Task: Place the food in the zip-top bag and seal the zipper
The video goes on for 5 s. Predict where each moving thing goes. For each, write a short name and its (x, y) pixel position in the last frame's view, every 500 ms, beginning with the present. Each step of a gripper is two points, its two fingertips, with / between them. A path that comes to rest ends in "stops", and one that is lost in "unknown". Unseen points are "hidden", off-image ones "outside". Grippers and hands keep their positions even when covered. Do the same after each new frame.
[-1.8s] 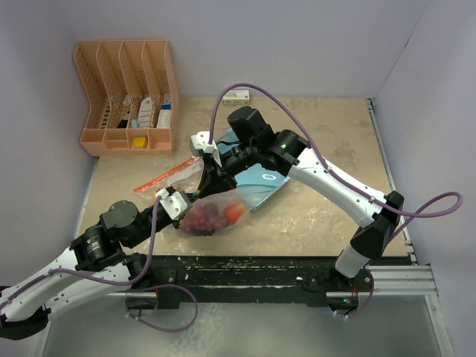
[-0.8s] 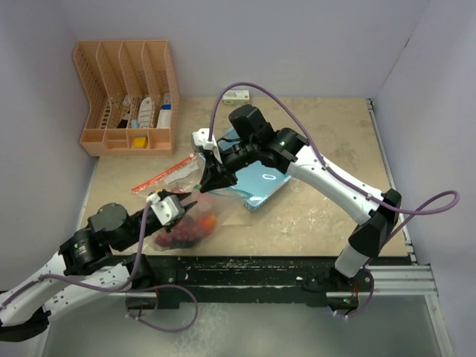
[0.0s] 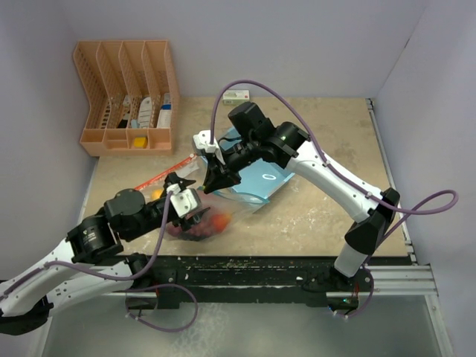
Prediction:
clear blue-zipper bag with grapes and fruit: (210, 213) (211, 214) (213, 216) (201, 218) (202, 216) (207, 213) (206, 214) (205, 214) (206, 213) (217, 208) (223, 206)
robot's left gripper: (198, 182)/(210, 207) (205, 188)/(210, 199) (212, 194)/(212, 194) (199, 193)/(199, 193) (196, 193)/(196, 193) (203, 187)/(213, 208) (209, 191)/(209, 191) (206, 191)/(206, 191) (202, 191)/(202, 191) (204, 181)/(210, 192) (212, 182)/(217, 193)
robot's right gripper: (204, 191)/(203, 189) (207, 192)/(206, 191) (209, 195)/(208, 193) (204, 191)/(204, 189) (205, 188)/(204, 187) (207, 188)/(206, 186) (209, 191)/(208, 189) (208, 189)/(208, 188) (209, 187)/(208, 185) (212, 182)/(211, 180) (213, 184)/(212, 182)

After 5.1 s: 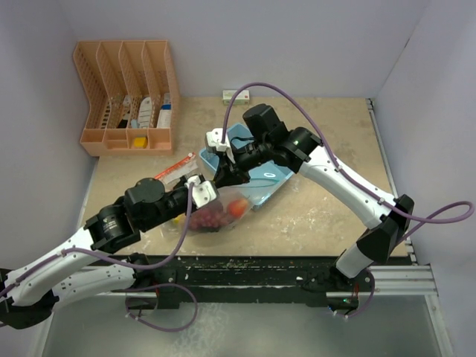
clear blue-zipper bag with grapes and fruit: (223, 207) (223, 207) (223, 207) (221, 207) (218, 209) (215, 210) (212, 211) (211, 209) (224, 205) (231, 205) (235, 203)
robot's left gripper: (213, 184)/(216, 190) (212, 188)/(217, 198) (213, 191)/(213, 191) (211, 190)/(211, 190) (211, 190)/(211, 190) (210, 190)/(210, 190) (202, 189)/(202, 189) (197, 188)/(197, 188) (209, 189)/(211, 193) (206, 172)/(220, 199) (205, 162)/(222, 192)
robot's right gripper: (213, 185)/(213, 183) (213, 185)/(213, 183) (212, 187)/(210, 179) (211, 187)/(208, 173) (213, 189)/(211, 181) (212, 186)/(212, 184) (212, 185)/(212, 183) (221, 176)/(221, 175) (224, 178)/(224, 177) stops

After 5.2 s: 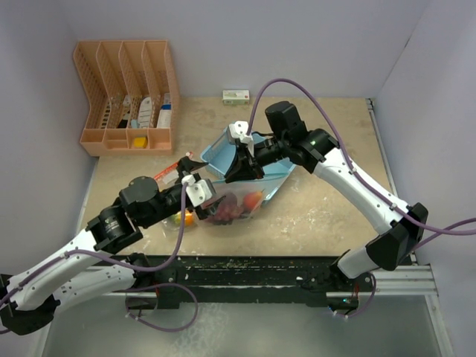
clear blue-zipper bag with grapes and fruit: (237, 201) (235, 203) (228, 204) (213, 204) (204, 202) (207, 186) (211, 170) (222, 203) (246, 249) stops
robot's left gripper: (210, 164)/(225, 195) (223, 184)/(225, 188) (219, 186)/(219, 186) (198, 185)/(198, 185) (188, 185)/(188, 185) (188, 185)/(188, 185) (197, 146)/(197, 146) (172, 125)/(201, 139) (170, 127)/(200, 141) (172, 130)/(201, 144) (173, 132)/(202, 146)
robot's right gripper: (225, 180)/(225, 178) (225, 180)/(225, 179) (225, 181)/(225, 180) (231, 172)/(231, 171) (239, 168)/(239, 166) (243, 172)/(245, 156) (243, 138)/(262, 118) (251, 124)/(277, 114) (252, 126)/(278, 119) (254, 127)/(281, 120) (255, 127)/(282, 121)

